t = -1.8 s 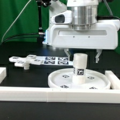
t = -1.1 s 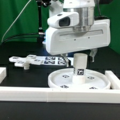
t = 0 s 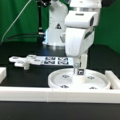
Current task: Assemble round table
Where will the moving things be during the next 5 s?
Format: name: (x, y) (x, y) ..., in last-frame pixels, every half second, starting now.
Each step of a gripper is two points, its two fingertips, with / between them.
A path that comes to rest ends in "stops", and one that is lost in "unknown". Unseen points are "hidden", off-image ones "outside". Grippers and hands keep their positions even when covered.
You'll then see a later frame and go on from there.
white cylindrical table leg: (80, 67) (80, 67) (81, 67) (81, 67) (81, 66) (82, 64) (80, 67) stops
gripper: (78, 67)/(83, 61) (79, 68)/(78, 61) (78, 66)/(76, 62) (71, 64)/(71, 64) (70, 64)/(70, 64) (69, 64)/(73, 60) (68, 66)/(75, 60) (77, 66)/(84, 60) (79, 66)/(84, 61) (79, 65)/(84, 61) (77, 64)/(85, 62)

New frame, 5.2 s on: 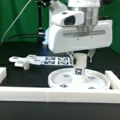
gripper: (75, 64)/(86, 62) (74, 63)/(87, 63) (74, 62)/(87, 64) (75, 62)/(85, 65) (76, 62)/(84, 65) (79, 62)/(80, 65) (80, 61)/(79, 65) (77, 61)/(83, 66) (74, 62)/(86, 65) (70, 63)/(90, 63) (69, 64)/(90, 62)

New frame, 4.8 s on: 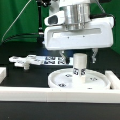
white round tabletop: (79, 81) (79, 81) (78, 81) (77, 81) (73, 80) (72, 79) (71, 79) stops
white cylindrical table leg: (80, 67) (80, 67) (79, 67) (77, 67) (73, 66) (72, 66) (72, 66) stops
gripper: (69, 63)/(90, 63) (70, 64)/(91, 62) (72, 65)/(89, 61) (73, 65)/(86, 62) (79, 64)/(80, 63) (79, 63)/(79, 63) (73, 60)/(84, 58) (68, 61)/(85, 58) (61, 63)/(79, 60) (63, 64)/(79, 60) (66, 63)/(77, 61)

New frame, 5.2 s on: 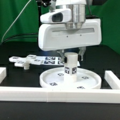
white round tabletop: (70, 79) (74, 80) (78, 80) stops
white cylindrical table leg: (71, 66) (74, 66) (78, 66) stops
gripper: (66, 63)/(77, 61) (67, 62)/(80, 61) (72, 61)/(85, 62) (73, 61)/(85, 63) (69, 56)/(88, 56) (67, 50)/(87, 50) (61, 43)/(81, 42) (41, 48)/(60, 47) (32, 49)/(51, 48) (29, 51)/(48, 51) (19, 53)/(37, 52)

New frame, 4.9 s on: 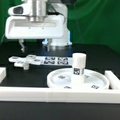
white cross-shaped table base: (26, 61) (26, 61) (26, 61) (26, 61) (26, 61) (26, 61) (26, 61) (26, 61) (29, 60) (47, 50) (79, 35)
gripper: (24, 52)/(42, 51) (15, 53)/(33, 52) (13, 57)/(30, 56) (13, 57)/(30, 56) (16, 58)/(33, 57) (17, 60)/(33, 59) (17, 61)/(33, 59) (17, 62)/(33, 61) (20, 61)/(31, 60) (43, 51)/(55, 50) (72, 34)/(87, 33)

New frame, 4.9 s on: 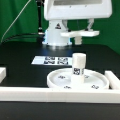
white cross-shaped table base: (79, 35) (79, 36) (79, 43) (80, 47) (79, 51) (78, 51) (78, 51) (80, 52) (80, 52) (81, 52) (81, 51)
gripper: (70, 35)/(84, 35) (71, 36)/(85, 35) (71, 42)/(85, 41) (73, 46)/(87, 45) (72, 51)/(86, 50) (71, 52)/(84, 51) (71, 52)/(84, 51) (73, 52)/(88, 52) (74, 51)/(86, 52) (78, 51)/(84, 52) (79, 51)/(82, 52)

